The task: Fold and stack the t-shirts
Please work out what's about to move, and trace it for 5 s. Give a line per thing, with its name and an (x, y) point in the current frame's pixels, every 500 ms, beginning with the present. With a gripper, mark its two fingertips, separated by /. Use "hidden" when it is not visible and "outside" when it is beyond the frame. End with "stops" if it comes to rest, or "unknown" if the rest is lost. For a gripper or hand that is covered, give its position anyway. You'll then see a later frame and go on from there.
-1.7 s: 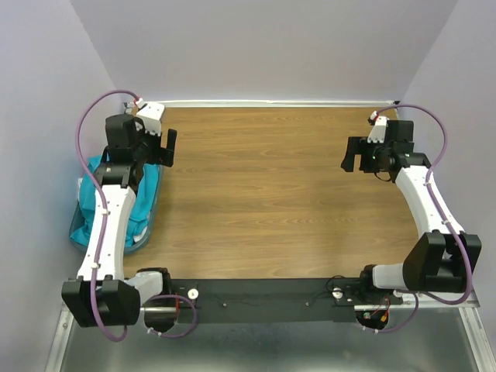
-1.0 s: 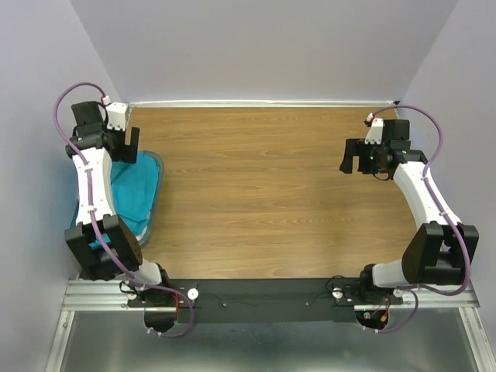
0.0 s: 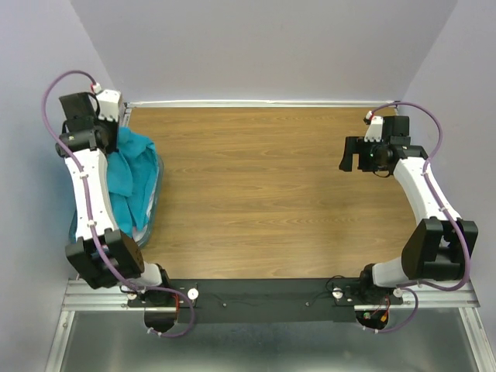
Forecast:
teal t-shirt: (124, 184) (179, 182) (234, 181) (265, 192) (268, 190) (270, 188) (270, 185) (269, 183) (266, 194) (265, 198) (266, 208)
robot's left gripper: (110, 143)/(110, 143) (125, 71)/(125, 71) (202, 65)/(217, 82) (196, 162)/(211, 178) (215, 192)/(225, 207) (210, 201)/(210, 201) (197, 91)/(197, 91) (192, 123)/(192, 123) (182, 176)/(190, 200) (202, 151)/(208, 157) (201, 186)/(201, 186)
robot's right gripper: (341, 167)/(364, 166) (341, 167)/(364, 166) (340, 167)/(364, 166) (329, 186)/(348, 179) (308, 228)/(321, 213) (322, 225)/(322, 225) (354, 119)/(354, 119) (365, 130)/(365, 130) (354, 201)/(368, 180) (331, 175)/(342, 168) (332, 197)/(342, 192)

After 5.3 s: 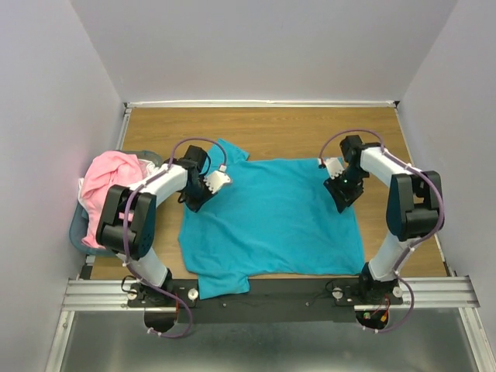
teal t-shirt: (267, 219) (267, 219) (267, 219) (267, 219) (267, 219) (267, 219) (267, 219) (270, 197) (272, 97) (278, 98) (279, 125)
robot's left gripper: (197, 209)/(197, 209) (197, 128)/(205, 135) (205, 137)/(213, 143) (208, 138)/(217, 143) (217, 144)/(223, 147) (221, 145)/(223, 147) (221, 146)/(221, 146) (210, 125)/(210, 125) (177, 37)/(177, 37) (159, 44)/(159, 44) (142, 56)/(142, 56)
robot's right gripper: (339, 211)/(347, 205) (337, 161)/(347, 157) (332, 162)/(342, 159) (333, 163)/(342, 158) (333, 161)/(344, 154) (330, 160)/(337, 153) (336, 161)/(336, 161) (341, 138)/(341, 138) (382, 55)/(382, 55) (404, 37)/(404, 37) (429, 42)/(429, 42)

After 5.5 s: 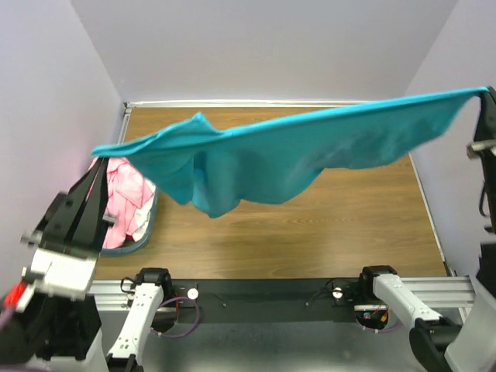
teal t-shirt: (277, 153) (278, 181) (272, 206) (266, 232) (261, 207) (257, 191) (257, 191) (257, 191) (258, 193) stops
robot's left gripper: (104, 146)/(104, 146) (114, 157)/(114, 157) (178, 164)/(178, 164) (199, 147)/(199, 147) (196, 117)/(197, 117) (185, 149)/(192, 155) (191, 181)/(198, 187) stops
robot's right gripper: (486, 82)/(486, 82) (433, 103)/(433, 103) (354, 162)/(354, 162) (340, 160)/(340, 160) (335, 147)/(350, 137) (333, 165)/(344, 158) (322, 205)/(329, 202) (326, 212)/(332, 209) (333, 217)/(333, 217) (351, 248)/(358, 242) (339, 221)/(344, 217)

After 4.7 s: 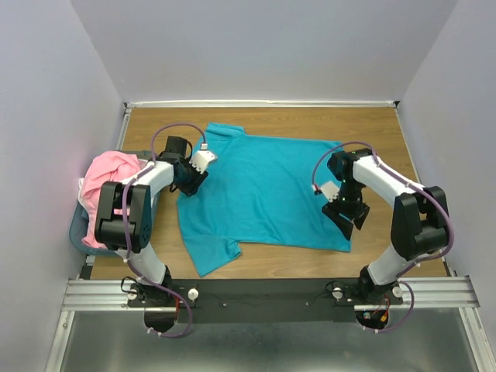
robot's left gripper: (190, 185)/(196, 192) (190, 189)/(195, 195) (196, 213)/(199, 219) (201, 200)/(204, 207) (190, 127)/(198, 132) (198, 117)/(208, 122) (199, 126)/(209, 130) (201, 131)/(211, 134) (209, 132)/(213, 134) (211, 129)/(211, 129) (209, 114)/(209, 114)
robot's right gripper: (348, 239)/(358, 230) (337, 224)/(341, 221) (347, 230)/(353, 225) (338, 213)/(345, 206) (338, 147)/(346, 144) (336, 141)/(345, 138) (335, 144)/(343, 142) (333, 142)/(341, 140) (333, 143)/(339, 141) (336, 140)/(336, 140) (339, 134)/(339, 134)

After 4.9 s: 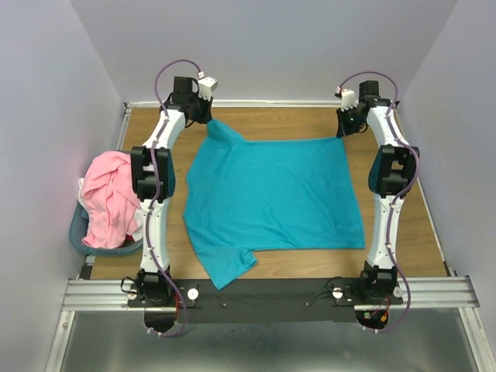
teal t-shirt: (269, 198) (269, 195) (269, 198) (269, 205) (270, 208) stops
robot's left gripper: (210, 118)/(210, 118) (205, 119)/(205, 119) (201, 132)/(201, 132) (198, 156)/(198, 156) (204, 183)/(204, 183) (201, 186)/(201, 186) (207, 173)/(211, 179) (227, 174)/(233, 182) (232, 181)/(232, 181) (232, 183)/(232, 183) (238, 192)/(238, 192)
robot's right gripper: (338, 136)/(338, 136) (341, 135)/(341, 135) (343, 140)/(343, 140) (344, 152)/(344, 152) (343, 163)/(343, 163) (344, 172)/(344, 172) (342, 164)/(349, 160) (338, 173)/(344, 169) (341, 174)/(342, 173) (344, 172)/(344, 172) (348, 176)/(348, 176)

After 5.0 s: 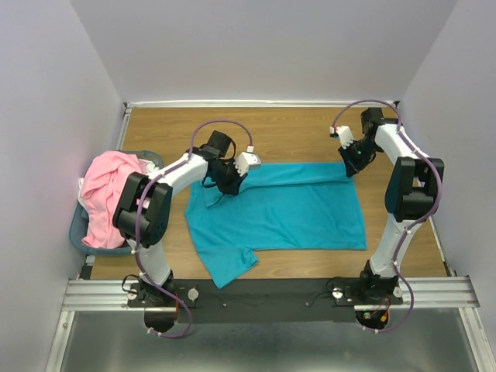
teal t-shirt: (271, 212) (271, 212) (271, 212) (268, 199) (274, 188) (275, 187) (275, 187) (276, 187) (277, 188) (277, 181) (279, 178)
robot's left gripper: (238, 193)/(238, 194) (231, 195)/(233, 199) (211, 175)/(215, 178) (206, 163)/(208, 164) (199, 147)/(207, 154) (220, 224)/(221, 234) (227, 236)/(226, 247) (229, 243)/(229, 244) (228, 238)/(228, 238) (227, 201)/(227, 201) (226, 181)/(226, 181)
robot's right gripper: (348, 176)/(348, 176) (348, 179)/(351, 175) (340, 171)/(344, 169) (339, 168)/(343, 167) (337, 161)/(353, 151) (355, 213)/(362, 204) (357, 222)/(363, 214) (360, 220)/(362, 217) (364, 216)/(364, 216) (365, 205)/(365, 205) (362, 195)/(362, 195)

